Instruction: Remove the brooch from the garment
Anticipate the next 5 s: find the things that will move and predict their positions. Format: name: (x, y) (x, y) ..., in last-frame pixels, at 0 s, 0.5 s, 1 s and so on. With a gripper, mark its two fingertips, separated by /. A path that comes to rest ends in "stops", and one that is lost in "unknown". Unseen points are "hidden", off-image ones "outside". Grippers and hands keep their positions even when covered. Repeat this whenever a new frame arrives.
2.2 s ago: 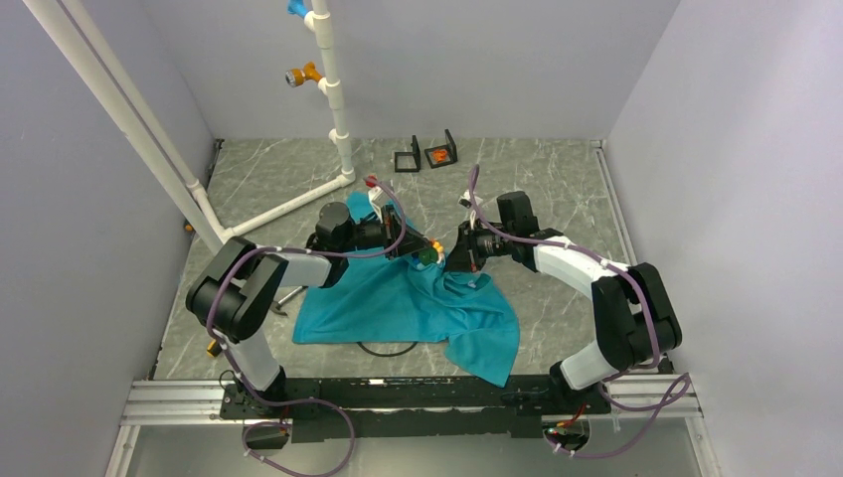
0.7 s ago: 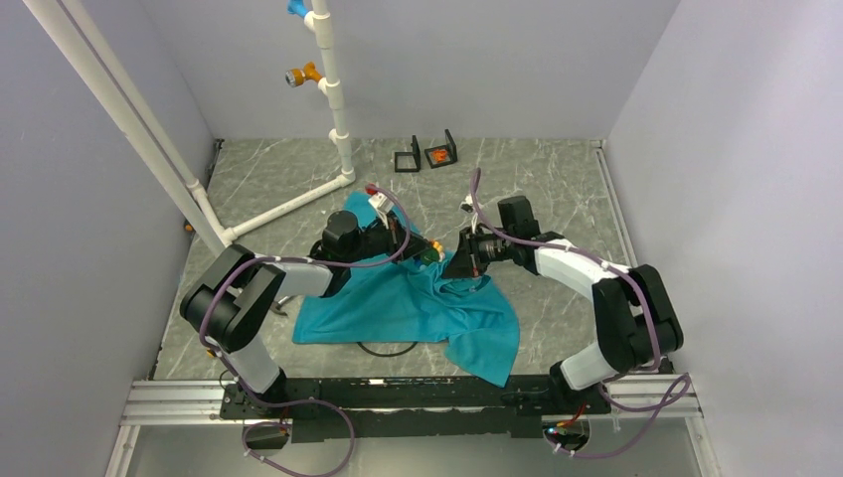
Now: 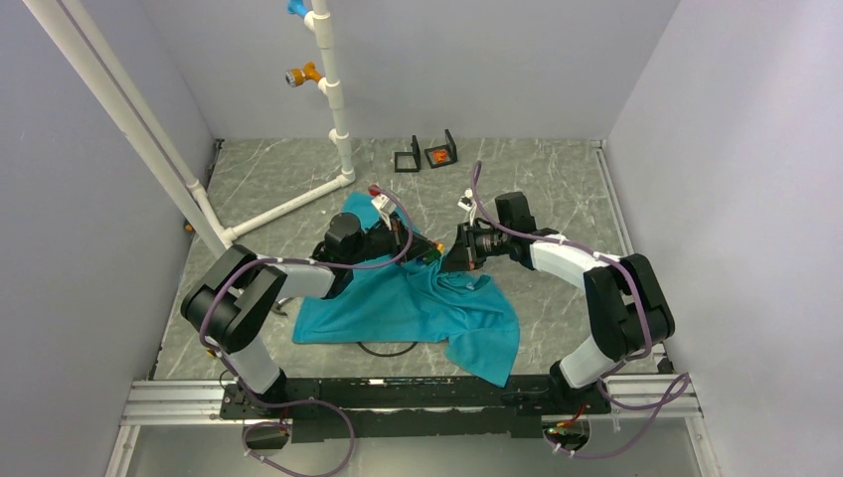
colorful flower brooch: (433, 252) (435, 255) (426, 263) (424, 266) (426, 270) (429, 272) (429, 273) (428, 262) (427, 256) (429, 260) (429, 264)
robot's left gripper: (435, 246)/(435, 246) (438, 254)/(439, 255) (420, 264)/(426, 271) (420, 266)/(423, 271) (418, 268)/(424, 274) (425, 273)/(429, 280) (427, 276)/(430, 282) (426, 267)/(428, 270) (429, 260)/(429, 262) (434, 272)/(434, 274) (435, 273)/(435, 276)
robot's right gripper: (438, 268)/(438, 268) (438, 265)/(438, 265) (439, 273)/(439, 273) (435, 288)/(435, 288) (432, 298)/(433, 298) (434, 296)/(435, 295) (436, 293)/(436, 293) (436, 292)/(436, 292) (450, 260)/(457, 251) (444, 269)/(447, 254) (440, 270)/(440, 269)

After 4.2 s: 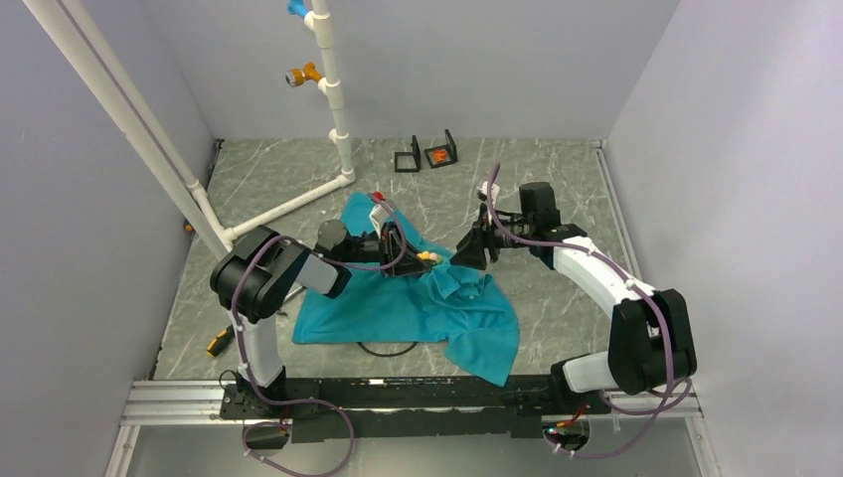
robot's left gripper: (432, 266)/(431, 268) (435, 273)/(434, 275) (430, 261)/(431, 271) (388, 209)/(407, 235) (435, 257)/(440, 281) (479, 289)/(475, 309) (472, 285)/(463, 305) (466, 290)/(466, 291) (436, 293)/(436, 293) (425, 315)/(425, 315) (423, 327)/(423, 327)
robot's right gripper: (451, 260)/(456, 247) (442, 271)/(443, 261) (440, 270)/(440, 269) (461, 263)/(461, 263) (459, 264)/(459, 264) (457, 270)/(458, 270) (457, 272)/(457, 272) (457, 272)/(458, 272) (457, 272)/(458, 272) (455, 271)/(460, 269) (428, 267)/(433, 262)

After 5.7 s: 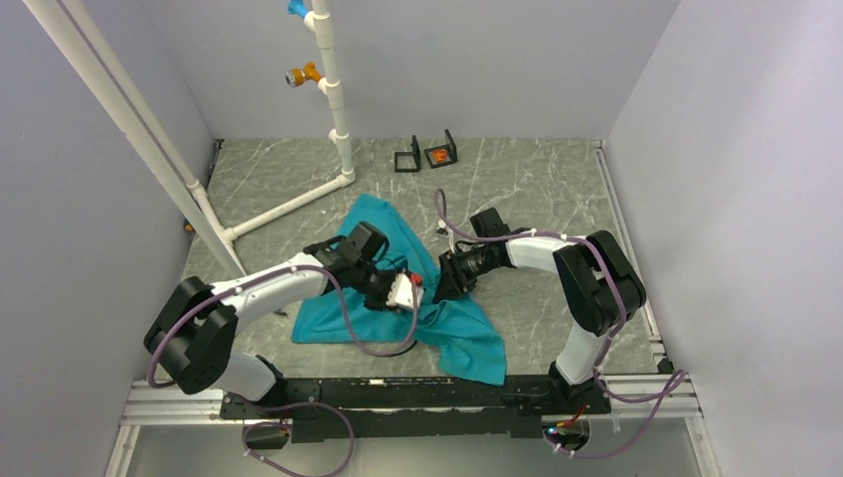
colorful flower brooch: hidden (403, 291) hidden hidden hidden (428, 273) (427, 274) (430, 273) stops
robot's left gripper: (407, 297)/(402, 311) (410, 266)/(408, 282) (411, 285)/(409, 296) (405, 290)/(405, 292) (423, 282)/(423, 282) (433, 268)/(433, 268) (431, 270)/(431, 270) (430, 265)/(430, 268) (408, 265)/(412, 284) (423, 281)/(427, 290) (430, 281)/(430, 281)
robot's right gripper: (432, 303)/(437, 299) (431, 303)/(436, 298) (431, 303)/(437, 298) (431, 303)/(437, 297) (431, 300)/(439, 291) (443, 278)/(451, 260) (442, 276)/(445, 257) (441, 275)/(441, 274) (450, 273)/(451, 273) stops

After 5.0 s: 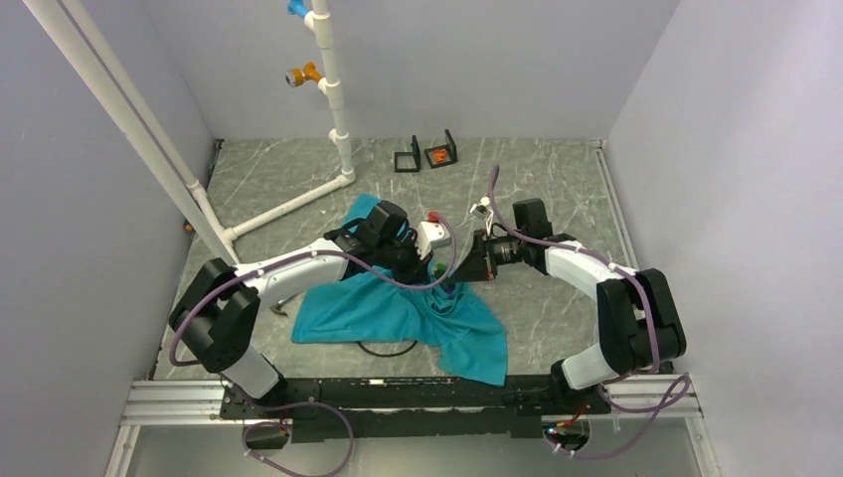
robot's left gripper: (429, 280)/(429, 280) (432, 287)/(432, 287) (424, 293)/(424, 293) (424, 292)/(424, 292) (422, 270)/(422, 270) (425, 270)/(425, 270) (429, 287)/(429, 289) (407, 259)/(409, 268) (422, 267)/(424, 271) (429, 274)/(430, 276) (432, 272)/(432, 273)

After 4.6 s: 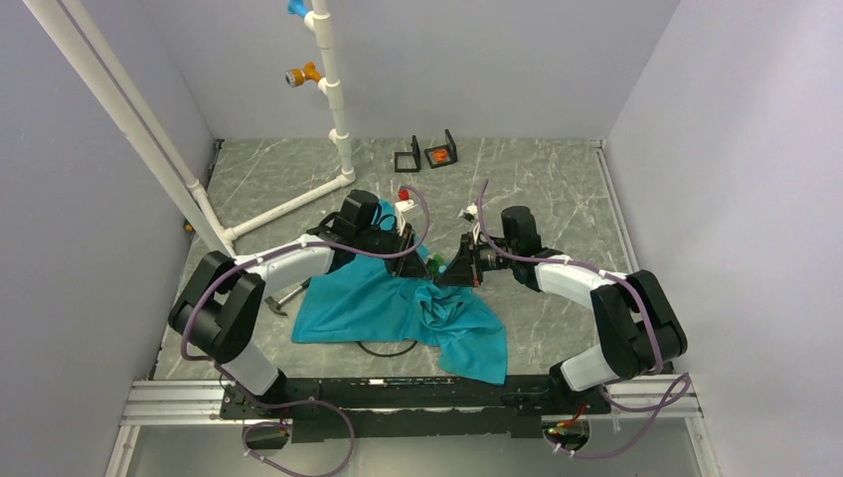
robot's left gripper: (429, 274)/(430, 276) (432, 272)/(432, 272) (428, 264)/(428, 264) (429, 251)/(429, 251) (417, 265)/(420, 268) (428, 279)/(430, 281) (422, 273)/(424, 275) (427, 278)/(429, 279) (429, 276)/(429, 276) (428, 270)/(428, 270) (428, 267)/(428, 267)
robot's right gripper: (435, 282)/(436, 282) (436, 281)/(436, 281) (436, 278)/(436, 277) (432, 285)/(432, 284) (434, 284)/(434, 283) (434, 283)/(434, 283) (434, 283)/(434, 283) (434, 284)/(434, 283) (435, 284)/(435, 284) (433, 290)/(436, 280) (432, 270)/(438, 258)

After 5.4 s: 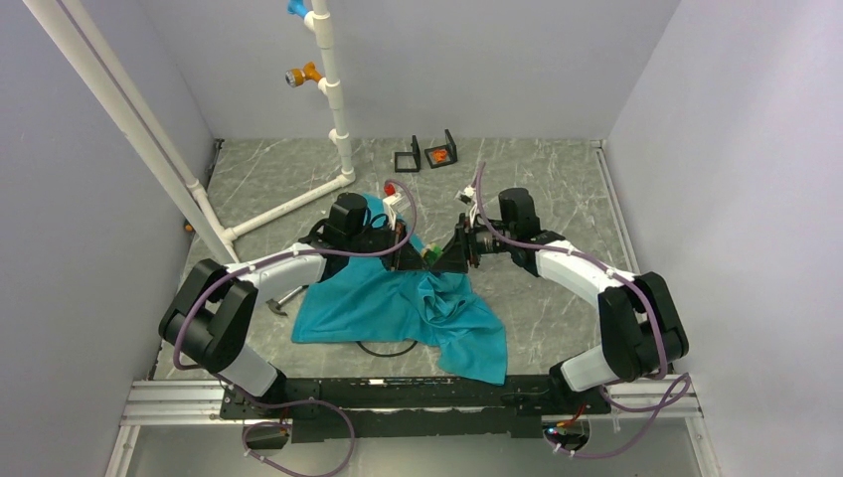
robot's left gripper: (429, 267)/(429, 267) (428, 268)/(429, 269) (428, 271)/(430, 272) (430, 271)/(430, 271) (428, 270)/(429, 271) (418, 245)/(423, 250) (425, 264)/(431, 270) (426, 267)/(431, 270) (420, 266)/(426, 269) (425, 271)/(432, 273) (431, 267)/(431, 267)
robot's right gripper: (431, 267)/(434, 260) (432, 264)/(432, 263) (432, 263)/(433, 263) (434, 270)/(434, 270) (434, 272)/(434, 271) (431, 275)/(431, 274) (431, 276)/(432, 276) (434, 277)/(434, 277) (435, 270)/(435, 269) stops

